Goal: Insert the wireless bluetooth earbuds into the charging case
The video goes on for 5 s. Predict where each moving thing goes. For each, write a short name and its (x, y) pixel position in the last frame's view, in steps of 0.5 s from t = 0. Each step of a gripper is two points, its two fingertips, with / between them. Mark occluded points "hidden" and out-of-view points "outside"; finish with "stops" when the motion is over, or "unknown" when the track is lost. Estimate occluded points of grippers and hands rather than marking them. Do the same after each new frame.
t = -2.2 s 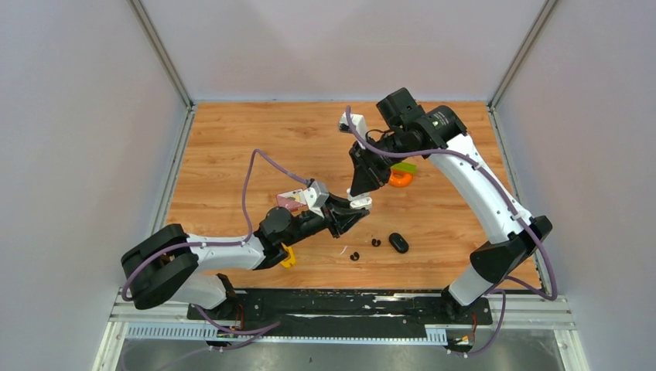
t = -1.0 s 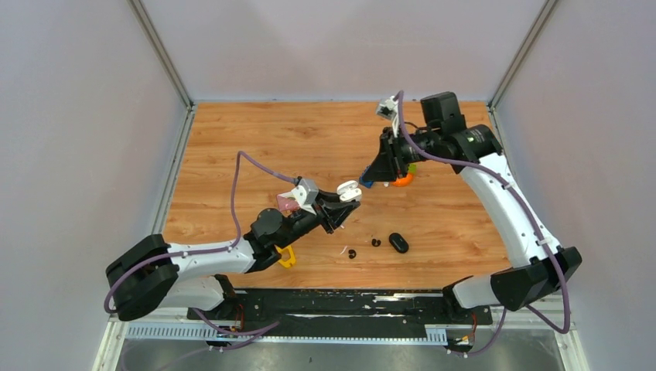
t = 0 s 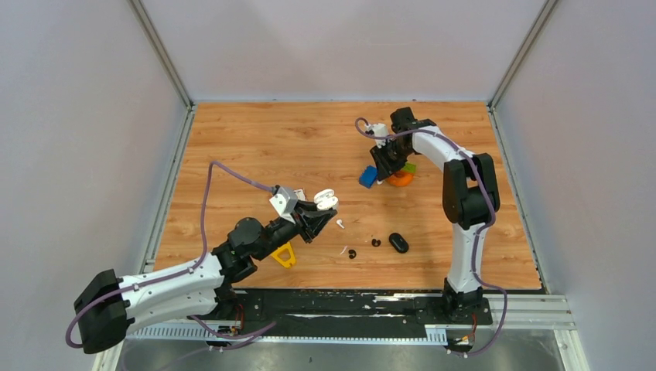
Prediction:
white charging case: (326, 200) (324, 203) (324, 203) (323, 205) (326, 211) (332, 216) (350, 227) (358, 222) stops
white earbud: (379, 181) (380, 182) (381, 183) hidden hidden (376, 215) (376, 215) hidden hidden hidden hidden
robot's left gripper: (332, 205)/(335, 209) (329, 209)/(333, 213) (329, 209)/(333, 213) (328, 209)/(332, 213) (329, 213)/(332, 217) (335, 220)/(338, 224) (354, 231)/(356, 236) (365, 226)/(366, 232) stops
robot's right gripper: (380, 179)/(384, 176) (376, 178)/(383, 173) (377, 181)/(381, 178) (372, 211)/(373, 208) (370, 216)/(371, 208) (366, 199)/(368, 187) (370, 229)/(364, 206) (364, 235)/(360, 213) (359, 228)/(357, 210) (356, 223)/(354, 208) (357, 216)/(355, 202)

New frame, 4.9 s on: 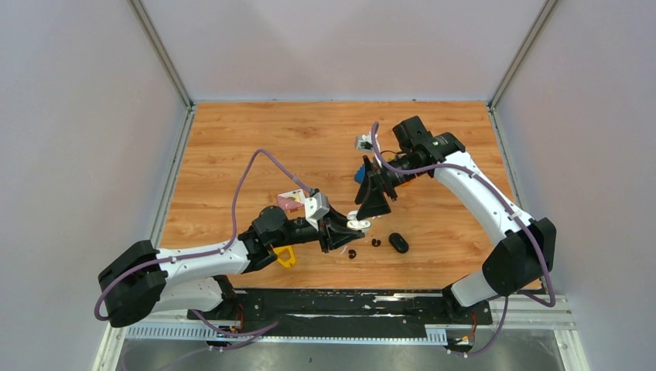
white charging case: (358, 221) (352, 218) (347, 215) (344, 215) stops
robot's left gripper: (363, 227)/(364, 233) (362, 227)/(364, 232) (351, 221)/(353, 227) (348, 221)/(350, 227) stops
robot's right gripper: (357, 217)/(355, 202) (373, 192)/(370, 179) (383, 209)/(389, 201) (381, 214)/(383, 202) (384, 221)/(385, 210) (380, 219)/(381, 208) (377, 218)/(378, 208) stops

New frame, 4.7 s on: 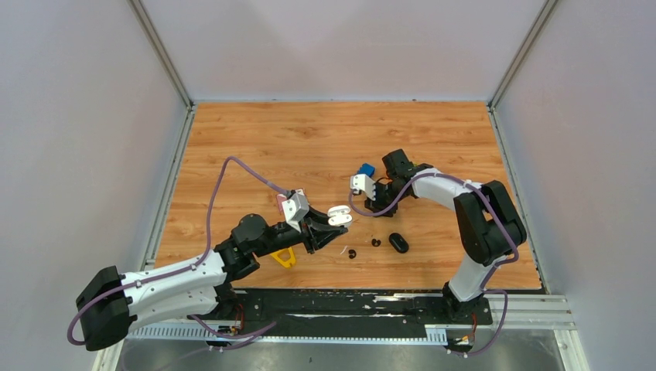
white charging case: (339, 216) (339, 217) (337, 217) (338, 217) (339, 217) (334, 216) (328, 216) stops
robot's left gripper: (345, 222)/(347, 228) (343, 223)/(345, 228) (343, 223)/(345, 229) (342, 224)/(344, 229) (343, 223)/(346, 228) (340, 221)/(343, 226) (333, 222)/(336, 227) stops
robot's right gripper: (375, 216)/(376, 208) (377, 216)/(377, 208) (377, 216)/(377, 209) (379, 214)/(379, 210) (386, 195)/(387, 192) (384, 206)/(385, 201) (380, 200)/(382, 195) (382, 206)/(384, 200) (386, 211)/(388, 206) (376, 207)/(381, 197) (375, 211)/(381, 204)

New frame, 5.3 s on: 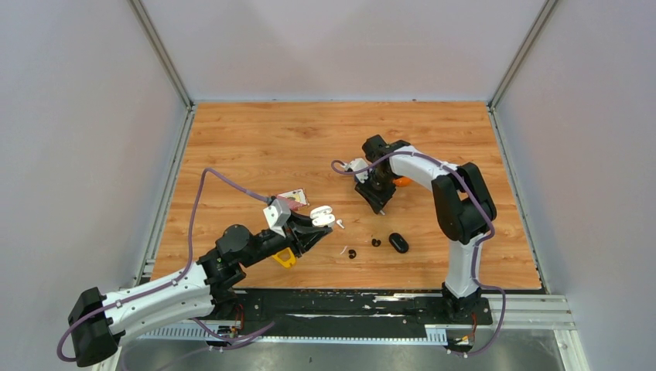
white charging case: (323, 216) (322, 217) (329, 216) (337, 214) (350, 191) (352, 185) (353, 183) stops
white earbud: (381, 211) (381, 211) (373, 192) (365, 174) (348, 165) (343, 172) (341, 177) (341, 180) (342, 181) stops
robot's left gripper: (328, 222)/(331, 227) (328, 223)/(330, 228) (330, 226)/(332, 231) (341, 221)/(344, 225) (357, 198)/(360, 202) (360, 186)/(363, 190) stops
robot's right gripper: (376, 212)/(381, 207) (378, 212)/(380, 209) (377, 202)/(379, 199) (365, 175)/(366, 172) (348, 167)/(348, 164) (344, 172)/(343, 169) (340, 176)/(340, 173) (342, 180)/(342, 177) (343, 182)/(342, 179) (344, 185)/(343, 180) (349, 185)/(348, 174)

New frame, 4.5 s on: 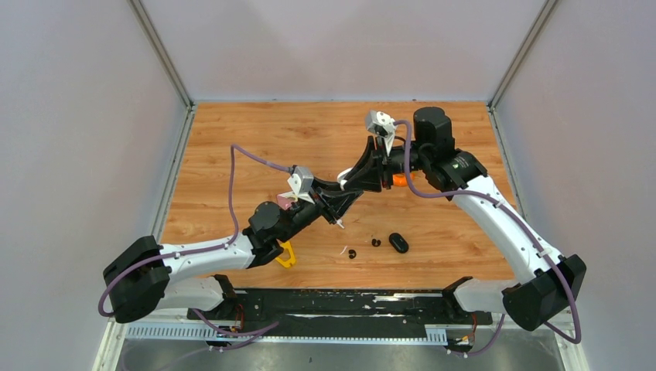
white charging case: (350, 180) (350, 179) (353, 184) (357, 193) (356, 195) (356, 195) (354, 195) (354, 195) (354, 195) (353, 194) (344, 197)
white earbud: (343, 183) (345, 183) (349, 189) (352, 198) (352, 199) hidden hidden hidden hidden (349, 199) (340, 202)
robot's left gripper: (358, 184)/(361, 188) (358, 184)/(362, 188) (361, 190)/(364, 194) (364, 199)/(367, 204) (363, 200)/(366, 205) (363, 202)/(366, 207) (363, 202)/(365, 207) stops
robot's right gripper: (344, 185)/(343, 180) (350, 185)/(349, 173) (355, 192)/(355, 169) (351, 189)/(352, 166) (350, 190)/(351, 168) (351, 202)/(350, 178) (348, 202)/(349, 179) (349, 202)/(350, 180) (351, 203)/(353, 180) (355, 202)/(356, 179) (374, 176)/(377, 155)

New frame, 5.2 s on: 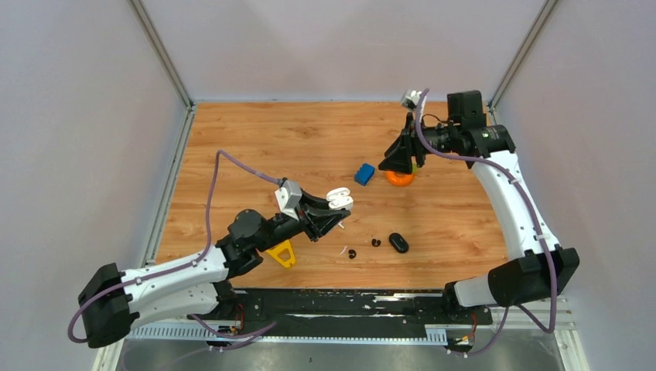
white charging case: (339, 199) (309, 199) (296, 201) (300, 202) (301, 202) (302, 202) (303, 202) (303, 201) (303, 201) (310, 208) (323, 218)
white earbud: (336, 204) (306, 204) (293, 206) (297, 207) (298, 207) (299, 207) (300, 207) (300, 206) (300, 206) (307, 214) (320, 224)
white earbud: (340, 223) (340, 223) (340, 223) (341, 223) (342, 223) (342, 222) (342, 222) (342, 222) (342, 225) (346, 221) (355, 194)
robot's left gripper: (347, 205)/(349, 210) (315, 204)/(318, 210) (306, 206)/(309, 211) (309, 207)/(312, 212) (310, 207)/(313, 212) (311, 207)/(314, 212) (311, 207)/(315, 212) (312, 207)/(315, 211) (312, 207)/(315, 211) (318, 214)/(321, 219) (327, 225)/(330, 229)
robot's right gripper: (379, 166)/(384, 154) (342, 214)/(349, 204) (333, 218)/(342, 208) (333, 227)/(339, 219) (338, 226)/(343, 219) (338, 227)/(343, 219) (338, 227)/(342, 220) (337, 228)/(341, 221) (338, 228)/(341, 223) (341, 221)/(344, 219) (352, 188)/(353, 188)

